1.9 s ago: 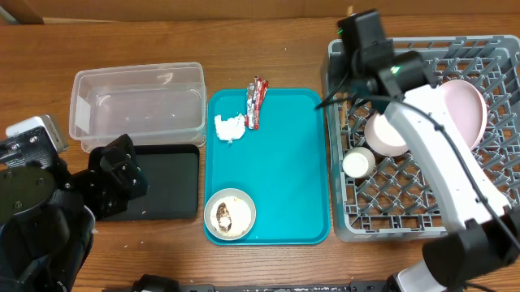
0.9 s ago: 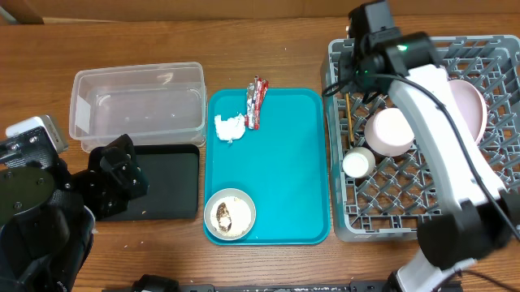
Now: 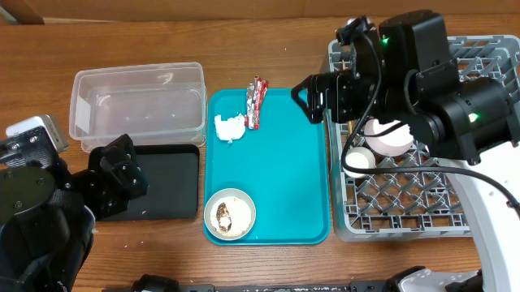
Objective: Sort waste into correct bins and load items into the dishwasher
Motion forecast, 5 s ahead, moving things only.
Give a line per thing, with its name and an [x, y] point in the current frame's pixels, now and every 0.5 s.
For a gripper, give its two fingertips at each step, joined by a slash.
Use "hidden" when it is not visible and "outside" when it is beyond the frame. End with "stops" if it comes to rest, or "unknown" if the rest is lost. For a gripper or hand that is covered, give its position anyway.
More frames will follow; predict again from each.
robot's left gripper: [67, 161]/[128, 138] [67, 161]/[128, 138] [68, 162]/[129, 138] [68, 162]/[129, 138] [68, 162]/[129, 138] [68, 162]/[129, 139] [68, 162]/[129, 139] [95, 144]/[151, 125] [204, 103]/[247, 93] [244, 101]/[278, 108] [257, 109]/[258, 109]
robot's right gripper: [295, 97]/[337, 87] [330, 107]/[373, 101] [391, 92]/[451, 74] [394, 154]/[446, 147] [382, 163]/[432, 155] [378, 165]/[424, 158] stops

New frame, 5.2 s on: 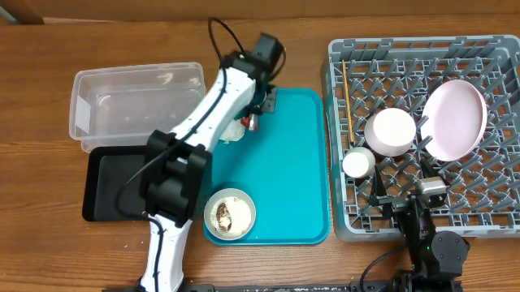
red foil wrapper: [253, 105] [205, 92] [177, 113] [170, 119] [170, 119] [169, 122] [168, 126] stops
crumpled white napkin: [230, 127] [230, 127] [230, 127] [230, 127] [230, 127] [202, 123] [166, 117] [138, 113] stops
light grey bowl: [230, 214] [230, 214] [230, 214] [230, 214] [230, 214] [230, 214] [230, 214] [230, 214] [230, 214] [230, 214] [219, 189]
white rice: [232, 216] [232, 216] [232, 216] [232, 216] [232, 216] [232, 216] [232, 216] [232, 216] [232, 216] [232, 216] [220, 191]
robot's left gripper: [254, 105]/[254, 105] [181, 87]/[181, 86] [148, 109]/[167, 86] [208, 83]/[237, 80] [228, 122]/[243, 124] [233, 116]/[233, 116] [154, 80]/[162, 78] [180, 111]/[201, 108] [240, 175]/[254, 177] [247, 211]/[257, 213] [254, 207]/[254, 207]

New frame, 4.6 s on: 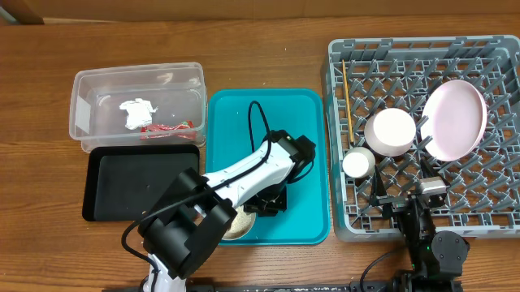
light grey bowl: [230, 214] [216, 183] [195, 164] [168, 163] [157, 164] [156, 162] [191, 144] [285, 91] [362, 76] [370, 92] [361, 100]
white rice: [232, 216] [217, 185] [192, 170] [163, 181] [157, 193] stops
brown food scrap: hidden hidden [188, 174] [154, 190] [135, 207] [133, 208] [133, 208] hidden [133, 208] [133, 208] hidden
robot's left gripper: [248, 213]/[257, 215] [252, 200]/[252, 200] [210, 149]/[210, 149] [174, 159]/[174, 159] [161, 161]/[161, 160] [161, 161]/[161, 161] [173, 161]/[173, 161] [302, 85]/[302, 85] [381, 78]/[381, 78] [369, 89]/[372, 87] [346, 88]/[358, 80]

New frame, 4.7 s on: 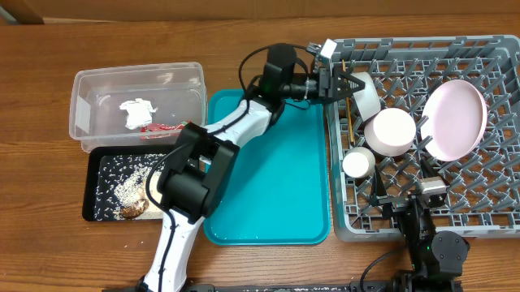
light grey bowl: [364, 97] [359, 102] [354, 107] stops
robot's left gripper: [356, 88]/[364, 84] [342, 90]/[352, 82] [303, 70]/[314, 55] [176, 127]/[225, 126] [115, 206]/[173, 206] [131, 159]/[186, 164] [128, 171]/[177, 169] [139, 174]/[181, 169] stops

